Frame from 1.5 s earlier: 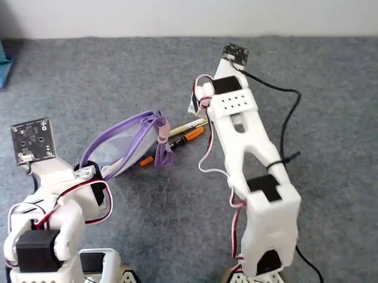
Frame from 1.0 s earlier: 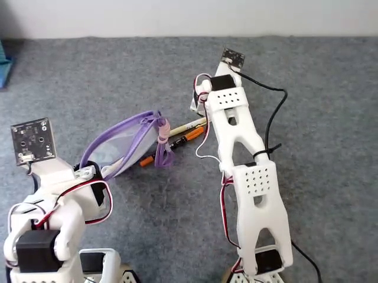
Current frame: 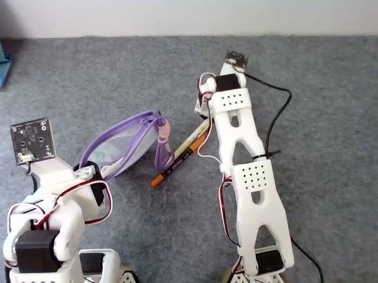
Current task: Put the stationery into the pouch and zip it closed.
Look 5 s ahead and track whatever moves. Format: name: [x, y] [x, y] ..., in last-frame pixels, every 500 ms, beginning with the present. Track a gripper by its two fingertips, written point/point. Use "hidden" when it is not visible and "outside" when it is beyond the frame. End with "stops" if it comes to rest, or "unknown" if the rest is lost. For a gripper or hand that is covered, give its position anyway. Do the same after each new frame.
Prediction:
pale yellow pen: [190, 140] [194, 138] [197, 136] [177, 127] [123, 109] [118, 119] [122, 136] [124, 151] [123, 156] [122, 158] [120, 160]
orange and black marker: [179, 160] [181, 163] [184, 165] stops
right gripper: [208, 117]/[214, 122] [207, 108]/[215, 112] [207, 99]/[216, 102] [179, 90]/[190, 88] [110, 78]/[123, 68] [101, 89]/[115, 83] [135, 100]/[155, 100] [187, 108]/[215, 113] [197, 120]/[224, 125] [197, 133]/[219, 138] [196, 146]/[214, 151]

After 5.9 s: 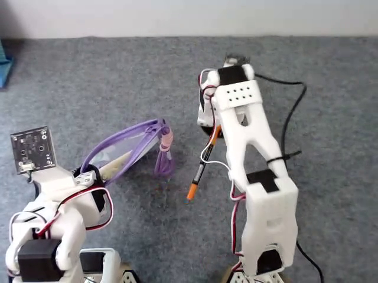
orange and black marker: [204, 161] [190, 156] [137, 132] [103, 119] [113, 148] [120, 166] stops
right gripper: [213, 136]/[223, 136] [185, 118]/[199, 115] [114, 99]/[130, 88] [74, 93]/[90, 80] [99, 106]/[122, 91] [136, 128]/[163, 113] [169, 151]/[194, 138] [174, 154]/[196, 142] [159, 144]/[179, 132] [161, 135]/[180, 126] [163, 137]/[177, 129]

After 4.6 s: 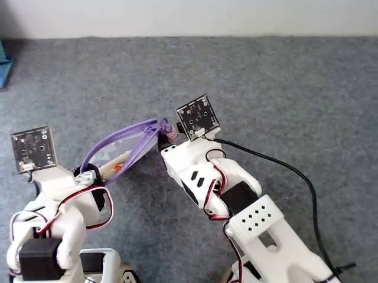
purple-trimmed mesh zipper pouch: [123, 150] [123, 151] [131, 157] [135, 161] [132, 163] [139, 158] [159, 144] [178, 131] [176, 130] [174, 130] [164, 124]
pale yellow pen: [120, 160] [120, 160] [131, 159] [132, 163] [124, 170] [129, 168] [150, 156] [171, 143] [169, 143] [166, 143] [161, 142]
orange and black marker: [120, 166] [120, 166] [127, 168] [132, 169] [133, 171] [141, 169] [161, 158] [180, 147] [177, 147] [173, 147] [168, 144]
left gripper: [83, 166]/[89, 163] [83, 166]/[89, 163] [82, 163]/[109, 156] [81, 162]/[130, 156] [91, 169]/[143, 170] [112, 168]/[148, 172] [126, 138]/[161, 143] [139, 108]/[174, 114] [140, 118]/[163, 122] [140, 128]/[152, 130] [140, 134]/[146, 135]
right gripper: [160, 132]/[178, 123] [164, 139]/[177, 131] [171, 144]/[183, 133] [174, 145]/[185, 132] [170, 137]/[180, 123] [172, 136]/[183, 124] [187, 152]/[200, 144] [203, 167]/[217, 165] [213, 166]/[226, 163] [224, 164]/[236, 161] [225, 155]/[242, 151]

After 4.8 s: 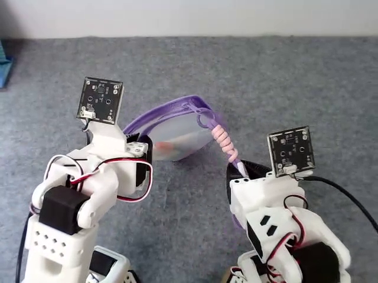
purple-trimmed mesh zipper pouch: [173, 130] [151, 116] [164, 119] [180, 129] [187, 136] [185, 133] [182, 130] stops
pale yellow pen: [164, 143] [156, 140] [161, 140] hidden hidden hidden hidden hidden hidden hidden hidden
orange and black marker: [171, 147] [164, 140] [167, 140] hidden hidden hidden hidden hidden hidden hidden hidden
left gripper: [140, 133]/[146, 135] [139, 135]/[146, 136] [147, 140]/[153, 141] [153, 149]/[158, 152] [155, 156]/[159, 159] [150, 153]/[154, 156] [145, 151]/[149, 154] stops
right gripper: [230, 163]/[241, 160] [217, 143]/[243, 137] [221, 141]/[245, 137] [247, 151]/[270, 150] [255, 152]/[278, 151] [250, 156]/[275, 154] [246, 161]/[271, 156] [221, 152]/[245, 145] [191, 140]/[214, 130] [187, 132]/[207, 125] [197, 130]/[214, 127]

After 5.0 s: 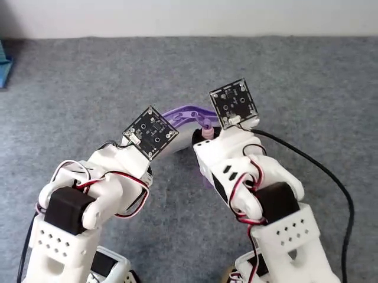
purple-trimmed mesh zipper pouch: [182, 130] [183, 131] [182, 130] [182, 130] [182, 130] [181, 131] [177, 140] [176, 146] [176, 147] [174, 141] [185, 143]
pale yellow pen: hidden hidden hidden hidden hidden hidden [168, 149] [171, 148] [173, 148] [165, 146] [167, 135]
orange and black marker: hidden hidden hidden hidden hidden hidden [169, 156] [170, 157] [170, 158] [170, 152] [176, 146]
left gripper: [144, 150]/[148, 153] [144, 150]/[148, 153] [144, 150]/[148, 153] [144, 150]/[148, 153] [144, 150]/[148, 153] [142, 151]/[151, 156] [135, 155]/[170, 172] [137, 168]/[174, 186] [143, 183]/[165, 196] [144, 178]/[149, 180] [148, 136]/[153, 137]
right gripper: [197, 130]/[214, 127] [200, 135]/[217, 131] [187, 135]/[208, 127] [189, 136]/[207, 128] [187, 134]/[203, 128] [187, 133]/[202, 128] [200, 129]/[216, 125] [205, 127]/[222, 122] [206, 124]/[223, 117] [206, 121]/[223, 113] [223, 148]/[240, 142]

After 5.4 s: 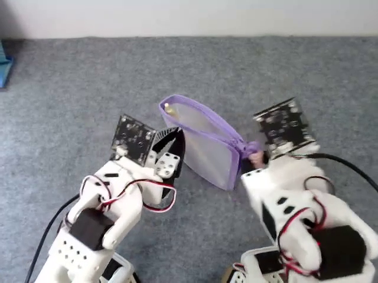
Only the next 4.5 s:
purple-trimmed mesh zipper pouch: [204, 141] [229, 134] [251, 131] [254, 140] [244, 132] [242, 126] [242, 126] [242, 126] [241, 118] [211, 124]
pale yellow pen: [186, 133] [213, 136] [235, 130] [241, 137] [234, 135] [234, 126] [235, 126] [235, 126] hidden hidden
orange and black marker: [188, 141] [206, 139] [233, 151] [231, 157] [230, 154] [229, 154] [230, 154] [230, 154] hidden hidden
left gripper: [178, 127]/[182, 130] [194, 125]/[198, 127] [204, 132]/[207, 134] [198, 139]/[206, 144] [194, 150]/[221, 166] [195, 155]/[234, 176] [209, 153]/[238, 174] [223, 151]/[241, 173] [222, 143]/[229, 148] [187, 151]/[196, 153]
right gripper: [245, 158]/[262, 152] [279, 168]/[290, 167] [274, 179]/[285, 176] [247, 168]/[261, 163] [236, 157]/[251, 152] [239, 153]/[252, 147] [240, 155]/[253, 149] [241, 157]/[254, 151] [241, 158]/[253, 151] [233, 146]/[246, 140]

